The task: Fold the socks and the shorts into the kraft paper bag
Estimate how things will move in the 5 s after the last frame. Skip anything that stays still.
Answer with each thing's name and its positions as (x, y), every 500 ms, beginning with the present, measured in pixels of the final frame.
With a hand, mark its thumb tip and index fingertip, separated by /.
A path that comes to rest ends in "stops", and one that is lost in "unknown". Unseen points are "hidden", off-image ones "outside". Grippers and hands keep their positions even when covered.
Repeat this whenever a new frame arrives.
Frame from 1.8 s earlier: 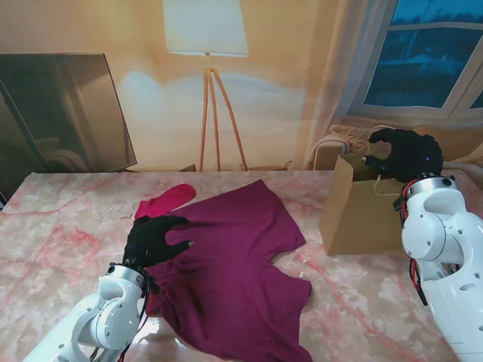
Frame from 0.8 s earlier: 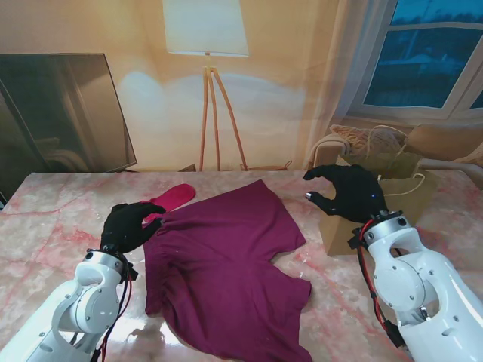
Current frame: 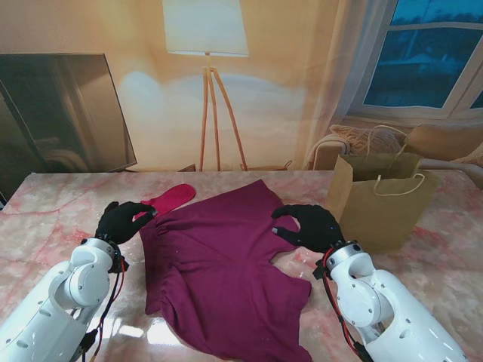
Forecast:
pink sock: (164, 203) (164, 203) (164, 203) (163, 203) (152, 207) (144, 218) (135, 235) (126, 258) (115, 287) (109, 299) (109, 299)
left robot hand: (155, 213)/(155, 209) (155, 206)/(151, 206) (155, 201)/(149, 205) (155, 203)/(147, 209) (150, 213)/(139, 219) (143, 228)/(130, 236) (139, 248)/(124, 257) (132, 269)/(115, 280) (120, 291)/(101, 302) (111, 285)/(103, 283) (109, 274)/(110, 256)
right robot hand: (272, 229)/(272, 216) (274, 229)/(273, 218) (275, 231)/(275, 221) (277, 232)/(276, 222) (277, 232)/(276, 222) (273, 235)/(272, 224) (269, 241)/(268, 230) (266, 247)/(265, 235) (265, 249)/(262, 236) (264, 246)/(262, 234) (265, 244)/(262, 233)

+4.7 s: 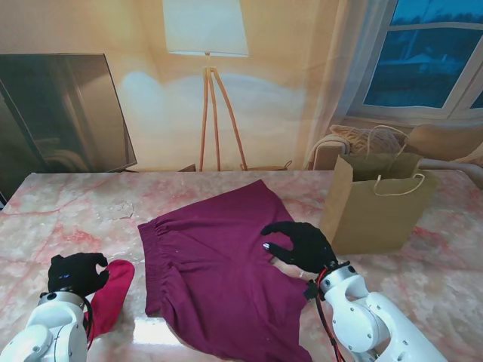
pink sock: (109, 299) (109, 299) (109, 299) (110, 293) (113, 283) (113, 286) (112, 291) (111, 294) (110, 295) (110, 295) (114, 292)
left robot hand: (106, 273)/(106, 264) (110, 275)/(114, 249) (115, 273)/(116, 258) (117, 266)/(116, 257) (114, 256)/(112, 249) (107, 269)/(107, 262) (101, 287)/(103, 280) (106, 302)/(100, 298) (109, 295)/(99, 294) (105, 291)/(103, 272) (109, 296)/(110, 272)

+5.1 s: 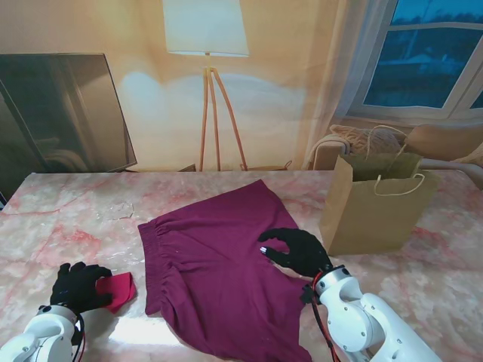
pink sock: (115, 291) (116, 290) (132, 262) (185, 237) (219, 229) (240, 225) (248, 228) (249, 229) (250, 229) (261, 218) (288, 186)
left robot hand: (111, 297)/(111, 275) (112, 293)/(106, 284) (128, 264)/(125, 253) (181, 239)/(178, 228) (217, 232)/(214, 222) (236, 228)/(234, 218) (244, 231)/(243, 220) (245, 230)/(244, 219) (245, 229)/(244, 218) (231, 232)/(230, 209) (206, 236)/(205, 213)
right robot hand: (261, 249)/(259, 239) (261, 249)/(259, 239) (262, 248)/(260, 231) (257, 250)/(256, 222) (250, 253)/(253, 209) (248, 249)/(255, 205) (252, 238)/(255, 213) (254, 234)/(254, 215) (257, 232)/(254, 216) (268, 218)/(265, 202) (296, 184)/(292, 169)

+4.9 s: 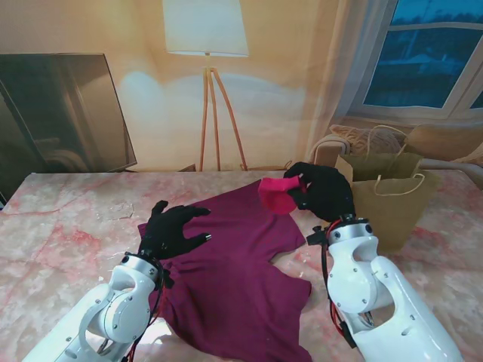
pink sock: (281, 194) (321, 152) (359, 146) (367, 156) (370, 162) hidden hidden hidden hidden hidden hidden
left robot hand: (211, 236)/(210, 212) (188, 238)/(186, 217) (188, 238)/(186, 217) (186, 237)/(184, 217) (185, 237)/(182, 217) (182, 235)/(180, 218) (182, 238)/(182, 223) (186, 249)/(185, 239) (190, 261)/(188, 254) (192, 274)/(187, 269) (191, 284)/(183, 280)
right robot hand: (288, 192)/(285, 176) (329, 149)/(325, 134) (367, 143)/(362, 127) (374, 153)/(370, 139) (375, 161)/(374, 147) (369, 163)/(370, 147) (347, 168)/(344, 151) (306, 206)/(303, 191) (266, 243)/(263, 230) (253, 263)/(253, 255) (258, 274)/(263, 269)

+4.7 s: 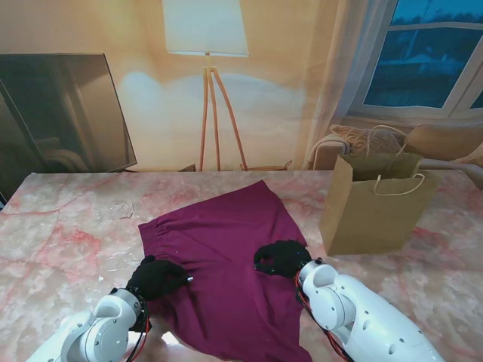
purple shorts: (228, 275) (231, 288) (232, 293) (232, 294) (232, 294) (233, 295) (235, 299) (235, 300) (238, 305) (239, 309) (240, 312)
left robot hand: (192, 279)/(186, 275) (190, 287)/(182, 283) (184, 272)/(181, 266) (173, 243)/(180, 233) (163, 236)/(176, 218) (167, 239)/(177, 220) (171, 243)/(176, 233) (173, 243)/(177, 235) (171, 254)/(178, 247) (169, 257)/(176, 250) (170, 260)/(176, 254)
right robot hand: (254, 266)/(255, 261) (260, 279)/(267, 274) (259, 270)/(266, 266) (257, 247)/(259, 244) (269, 234)/(258, 225) (266, 231)/(256, 214) (260, 223)/(255, 207) (261, 225)/(257, 209) (264, 230)/(255, 215) (264, 235)/(260, 216) (264, 243)/(259, 222)

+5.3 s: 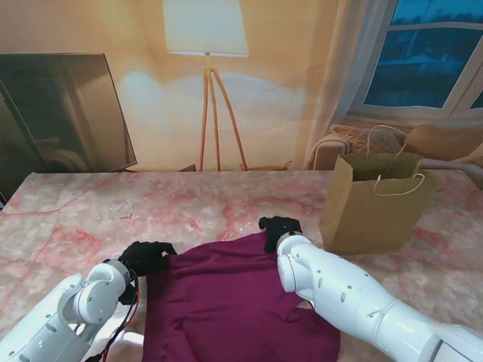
purple shorts: (240, 314) (239, 315) (232, 304) (223, 286) (220, 267) (220, 261) (220, 267) (214, 289) (216, 295) (213, 298) (212, 300)
left robot hand: (170, 261)/(176, 254) (165, 261)/(169, 253) (158, 246)/(161, 239) (150, 223)/(152, 214) (146, 203)/(146, 194) (141, 192)/(144, 184) (140, 199)/(144, 192) (132, 226)/(136, 220) (125, 254)/(128, 249) (121, 282)/(124, 275) (124, 285)/(120, 278)
right robot hand: (266, 246)/(260, 226) (270, 245)/(266, 236) (267, 225)/(262, 217) (270, 204)/(266, 195) (272, 183)/(268, 173) (277, 183)/(275, 175) (286, 213)/(282, 204) (276, 265)/(273, 256) (266, 307)/(263, 298) (259, 341)/(260, 327) (257, 340)/(261, 328)

